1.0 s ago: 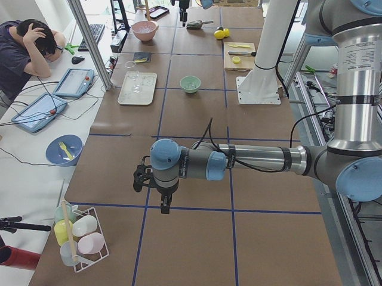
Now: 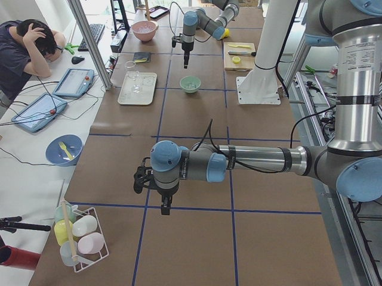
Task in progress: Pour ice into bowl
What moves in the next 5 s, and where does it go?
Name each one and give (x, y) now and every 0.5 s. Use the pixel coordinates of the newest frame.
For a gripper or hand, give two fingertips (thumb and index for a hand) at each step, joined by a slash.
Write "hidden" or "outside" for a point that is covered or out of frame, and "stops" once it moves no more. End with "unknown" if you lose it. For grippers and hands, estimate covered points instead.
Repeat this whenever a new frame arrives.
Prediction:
green bowl: (190, 85) (190, 85) (190, 85) (190, 85) (190, 85) (190, 83) (188, 77) (187, 66) (188, 56) (189, 46) (189, 44)
hand on the left: (41, 39)/(46, 36) (41, 39)/(46, 36) (41, 39)/(46, 36) (40, 37)/(44, 33) (38, 35)/(42, 30) (46, 37)/(50, 33) (71, 47)/(77, 47) (73, 46)/(78, 47) (74, 46)/(80, 47) (76, 46)/(81, 48) (78, 46)/(83, 48)
robot's right gripper: (185, 68)/(186, 61) (186, 76)/(187, 69) (188, 79)/(189, 73) (189, 80)/(190, 77) (190, 80)/(190, 78) (190, 79)/(190, 78) (188, 72)/(188, 71) (187, 59)/(187, 58) (187, 49)/(187, 49) (190, 40)/(190, 40) (191, 39)/(191, 39)

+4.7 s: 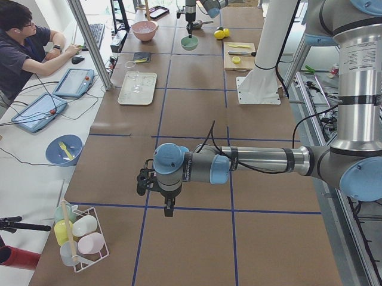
black keyboard: (93, 36) (94, 36) (96, 36) (98, 36) stops
stick with green handle: (75, 38) (80, 36) (84, 34) (87, 35) (87, 36) (86, 36) (86, 37) (83, 37) (79, 38) stops
robot's right gripper: (191, 39)/(191, 38) (191, 40)/(191, 40) (190, 41)/(190, 41) (188, 39)/(189, 36) (185, 26)/(186, 21) (193, 10)/(191, 5) (198, 9)/(197, 4) stops

